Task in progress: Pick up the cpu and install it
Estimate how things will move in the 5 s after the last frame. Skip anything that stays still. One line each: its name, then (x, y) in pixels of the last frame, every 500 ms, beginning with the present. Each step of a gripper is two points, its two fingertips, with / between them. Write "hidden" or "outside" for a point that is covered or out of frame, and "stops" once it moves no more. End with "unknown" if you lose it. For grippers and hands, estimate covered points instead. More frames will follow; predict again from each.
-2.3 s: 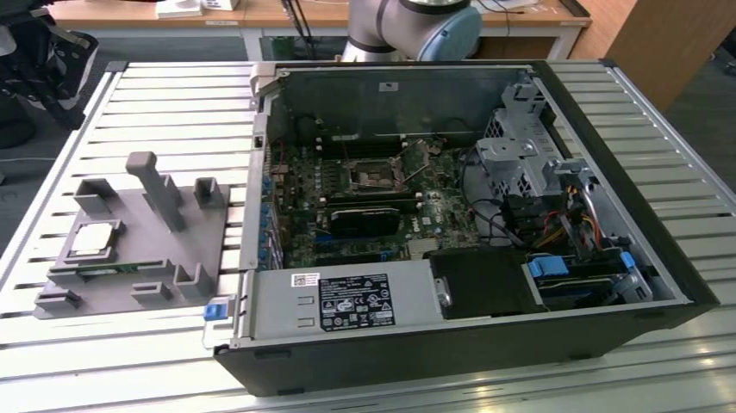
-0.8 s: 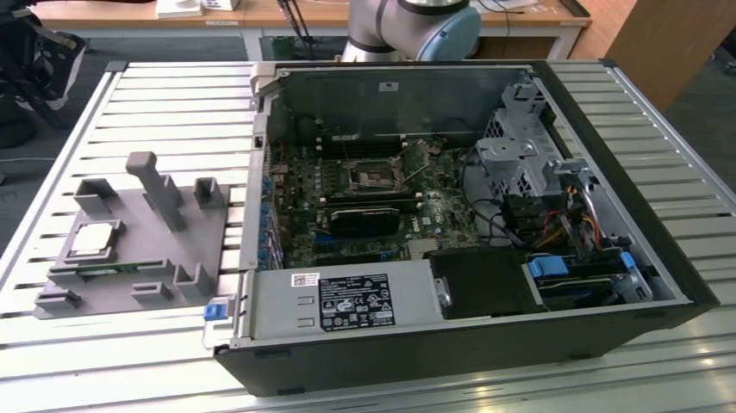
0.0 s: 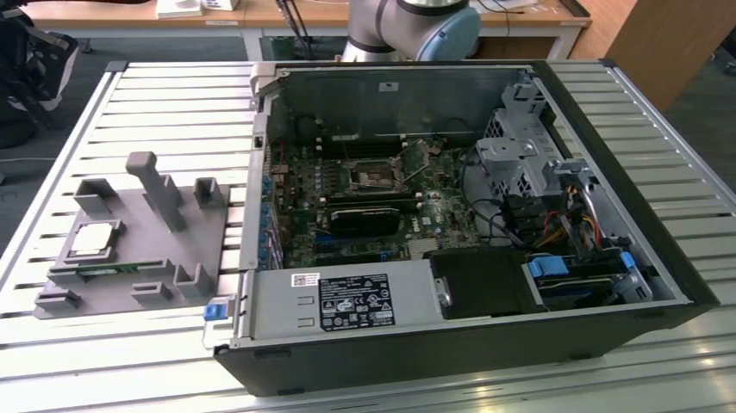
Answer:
gripper: (61, 140)/(60, 140) (57, 141)/(56, 141) (53, 141)/(53, 141) (50, 141)/(50, 141) (47, 141)/(47, 141) (44, 142)/(43, 142) (40, 142)/(39, 142) (37, 142)/(36, 142) (33, 143)/(33, 143) (30, 143)/(29, 143) (26, 143)/(26, 143)

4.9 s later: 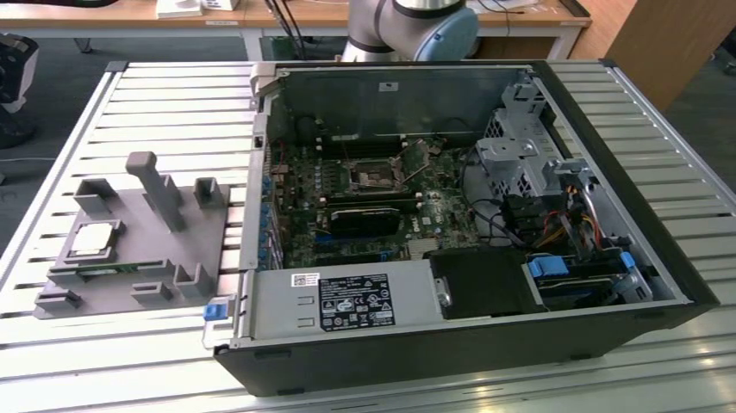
gripper: (27, 143)/(27, 143) (20, 144)/(20, 144) (13, 144)/(13, 144) (10, 146)/(9, 146) (9, 147)/(9, 147) (10, 148)/(10, 148) (11, 149)/(11, 149) (12, 150)/(12, 150) (13, 152)/(13, 152) (16, 156)/(16, 156) (19, 161)/(19, 161)

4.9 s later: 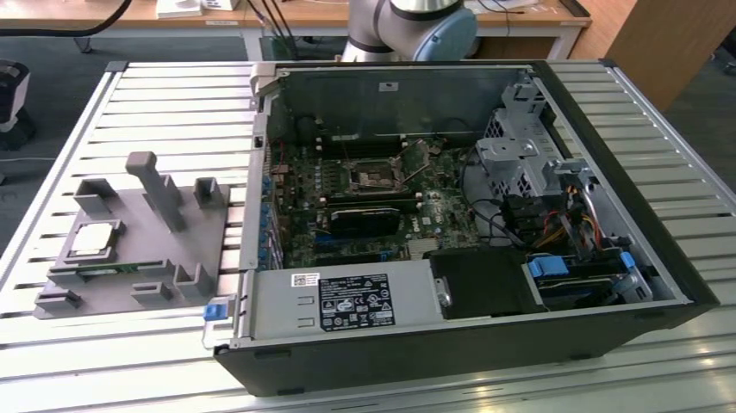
gripper: (19, 160)/(18, 160) (23, 166)/(23, 166) (28, 173)/(27, 173) (33, 178)/(32, 178) (37, 182)/(37, 182) (41, 186)/(40, 186) (45, 190)/(44, 190) (48, 195)/(47, 195) (58, 200)/(44, 200) (71, 204)/(38, 204) (80, 207)/(33, 207)

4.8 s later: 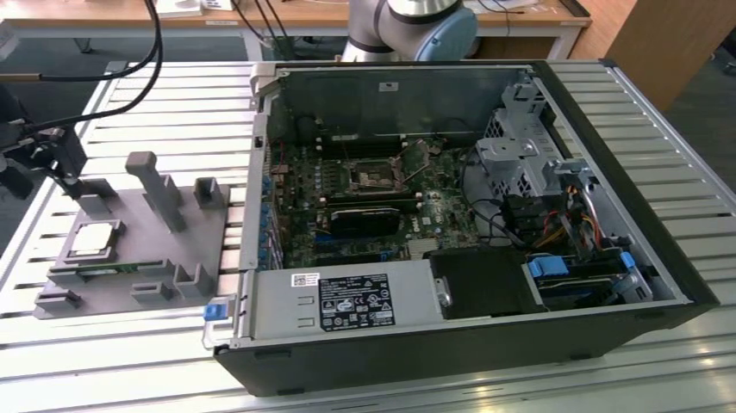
gripper: (77, 206)/(34, 206) (82, 210)/(35, 210) (85, 214)/(39, 214) (88, 216)/(42, 216) (90, 218)/(44, 218) (91, 220)/(46, 220) (93, 222)/(48, 222) (97, 227)/(53, 227) (102, 230)/(58, 231) (105, 233)/(61, 235) (108, 237)/(64, 238)

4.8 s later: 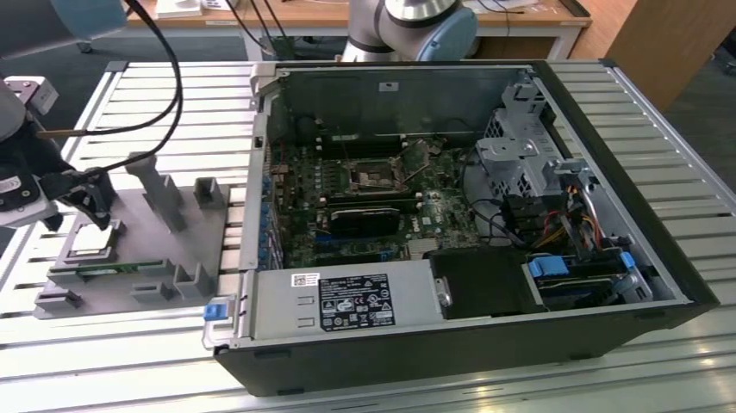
gripper: (106, 235)/(63, 237) (112, 238)/(63, 240) (115, 241)/(67, 243) (116, 243)/(69, 245) (117, 245)/(70, 247) (117, 247)/(69, 250) (116, 249)/(70, 252) (115, 250)/(73, 252) stops

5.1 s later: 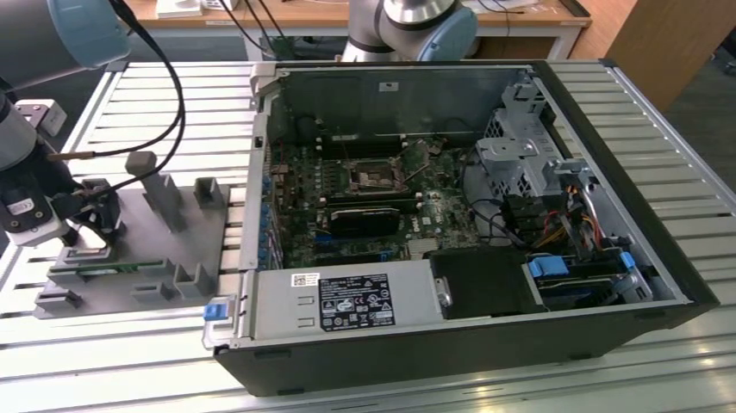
silver CPU chip: (92, 239) (92, 239) (92, 239) (92, 239) (91, 238) (89, 235) (84, 229) (83, 227) (81, 225) stops
gripper: (112, 250)/(79, 252) (112, 250)/(79, 252) (115, 249)/(76, 252) (115, 249)/(76, 252) (113, 249)/(79, 251) (111, 246)/(78, 249) (107, 241)/(73, 244) (105, 239)/(71, 241) stops

